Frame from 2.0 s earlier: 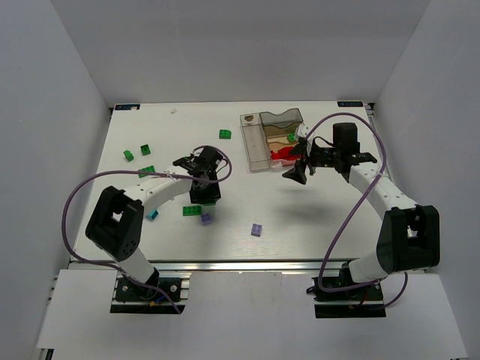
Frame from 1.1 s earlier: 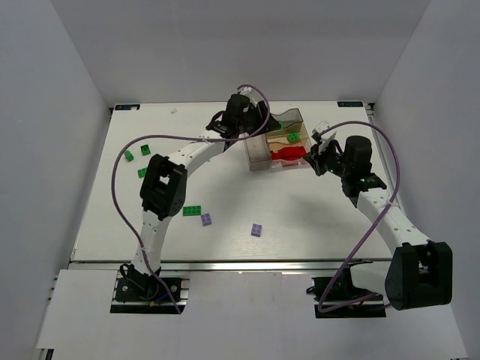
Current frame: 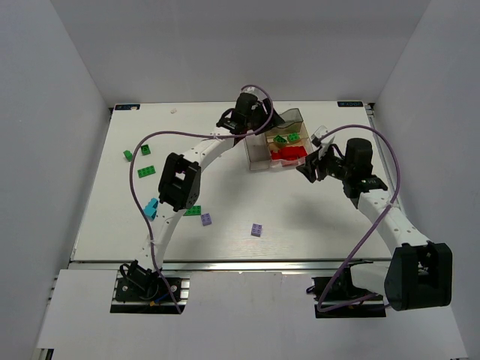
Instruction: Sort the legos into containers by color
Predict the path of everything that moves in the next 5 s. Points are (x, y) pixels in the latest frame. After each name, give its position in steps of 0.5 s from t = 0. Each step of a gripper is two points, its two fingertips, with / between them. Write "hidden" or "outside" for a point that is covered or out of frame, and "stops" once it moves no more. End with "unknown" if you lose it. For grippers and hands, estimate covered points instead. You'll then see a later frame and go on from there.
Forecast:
long green lego brick: (192, 211) (192, 211) (192, 211) hidden (192, 211) (194, 203) (222, 143) hidden (286, 137) stops
robot's left gripper: (272, 127)/(284, 121) (195, 127)/(211, 119) (150, 194)/(167, 181) (144, 205)/(162, 192) (143, 209)/(160, 195) (144, 212)/(162, 198) (154, 204)/(173, 192) (168, 191)/(187, 182) (173, 193)/(193, 182) (174, 176)/(192, 164) (177, 166)/(193, 155)
robot's right gripper: (297, 166)/(306, 157) (259, 185)/(261, 167) (201, 205)/(202, 187) (190, 222)/(192, 202) (191, 218)/(193, 202) (193, 209)/(194, 201) (218, 147)/(221, 140) (278, 121)/(282, 114) (286, 133)/(288, 125) (285, 138)/(289, 125) (289, 139)/(301, 120)

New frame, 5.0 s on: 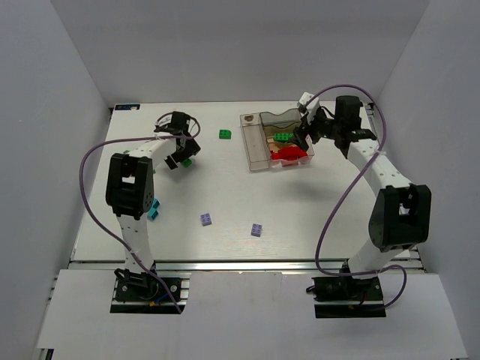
small green lego brick: (185, 162) (188, 161) (211, 151) (265, 116) (275, 138) (274, 141) stops
robot's left gripper: (177, 166)/(193, 155) (181, 163)/(193, 156) (208, 150)/(215, 146) (269, 110)/(275, 107) (273, 133)/(282, 129) (262, 121)/(262, 121) (166, 153)/(182, 143) (171, 173)/(175, 171) (206, 142)/(223, 135) (214, 132)/(228, 122) (216, 127)/(229, 120)
robot's right gripper: (289, 139)/(301, 120) (286, 147)/(298, 130) (295, 136)/(307, 126) (311, 126)/(311, 126) (312, 126)/(312, 126) (288, 130)/(294, 120) (237, 131)/(242, 112) (234, 124)/(234, 124) (270, 102)/(280, 91) (291, 129)/(301, 121) (298, 129)/(308, 123)

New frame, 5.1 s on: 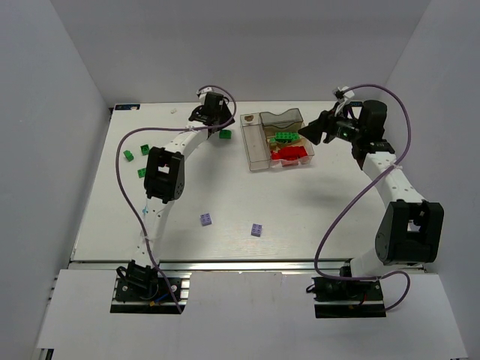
green lego brick: (225, 134) (225, 139) (224, 146) (224, 155) (224, 155) (224, 155) (224, 155) (224, 155) (224, 155) (232, 151) (271, 110)
robot's left gripper: (218, 126)/(230, 120) (220, 128)/(230, 124) (217, 141)/(227, 139) (215, 153)/(228, 151) (212, 162)/(228, 155) (224, 152)/(237, 140) (218, 160)/(231, 149) (219, 157)/(230, 146) (221, 156)/(227, 150) (230, 151)/(237, 147) (269, 110)/(276, 109)
robot's right gripper: (299, 130)/(308, 124) (307, 127)/(317, 122) (310, 127)/(320, 122) (313, 127)/(323, 121) (313, 128)/(323, 123) (315, 131)/(325, 126) (317, 133)/(327, 128) (319, 133)/(329, 128) (320, 134)/(330, 130) (320, 135)/(331, 131) (320, 138)/(330, 133)

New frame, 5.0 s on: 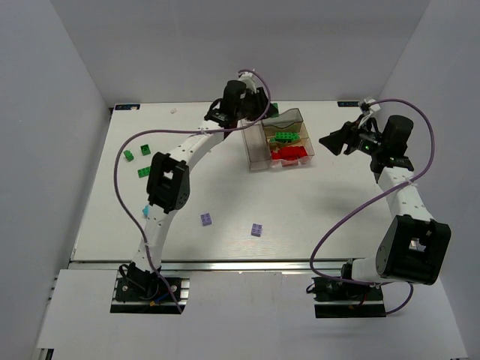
green lego brick: (272, 109) (274, 133) (280, 135) stops
small green lego brick: (145, 150) (145, 150) (145, 150) hidden hidden hidden (149, 150) (176, 141) (247, 123) (270, 130) (272, 137)
robot's left gripper: (270, 111)/(277, 111) (269, 127)/(279, 126) (260, 123)/(260, 123) (148, 149)/(163, 137) (138, 158)/(155, 148) (138, 159)/(155, 152) (141, 149)/(149, 145) (164, 141)/(171, 137) (253, 114)/(259, 113) (268, 129)/(274, 127) (266, 131)/(278, 128)
robot's right gripper: (320, 138)/(330, 133) (319, 142)/(330, 136) (314, 143)/(315, 142) (274, 154)/(281, 143) (265, 169)/(275, 156) (267, 172)/(276, 158) (269, 174)/(278, 160) (274, 165)/(287, 152) (296, 141)/(296, 141) (304, 144)/(304, 144) (302, 147)/(302, 147)

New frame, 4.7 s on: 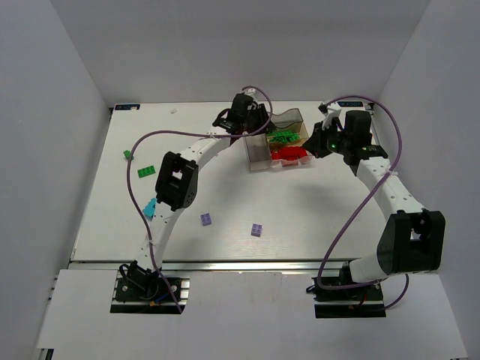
long green lego brick: (146, 172) hidden hidden (146, 172) (146, 172) (147, 172) (157, 170) (185, 159) (245, 130) (276, 123) (281, 128)
robot's left gripper: (269, 130)/(275, 128) (268, 125)/(278, 122) (177, 129)/(192, 119) (144, 182)/(155, 165) (149, 176)/(150, 159) (146, 184)/(144, 168) (144, 179)/(143, 173) (184, 162)/(187, 155) (250, 119)/(255, 115) (273, 122)/(278, 119) (274, 120)/(281, 118)
robot's right gripper: (303, 145)/(303, 145) (298, 151)/(301, 149) (276, 174)/(281, 157) (269, 165)/(271, 162) (270, 166)/(273, 162) (272, 166)/(275, 162) (273, 167)/(276, 163) (277, 159)/(281, 155) (301, 139)/(305, 137) (308, 140)/(312, 139) (309, 142)/(313, 140)

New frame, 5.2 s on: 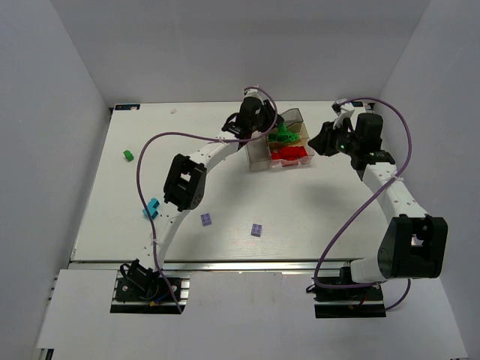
small green lego brick: (128, 155) (128, 155) (128, 155) hidden hidden hidden (138, 154) (193, 137) (249, 119) (268, 121) (272, 131)
robot's left gripper: (276, 121)/(283, 119) (276, 127)/(285, 124) (275, 121)/(280, 120) (173, 123)/(184, 112) (124, 165)/(137, 151) (123, 168)/(139, 158) (126, 157)/(131, 154) (169, 147)/(173, 143) (256, 113)/(260, 112) (272, 124)/(276, 123) (276, 130)/(283, 128)
robot's right gripper: (309, 142)/(314, 140) (309, 142)/(314, 140) (308, 144)/(314, 142) (298, 149)/(313, 139) (296, 153)/(309, 144) (297, 152)/(310, 144) (297, 148)/(311, 140) (299, 148)/(312, 141) (312, 141)/(312, 141) (315, 145)/(315, 145) (315, 145)/(315, 145)

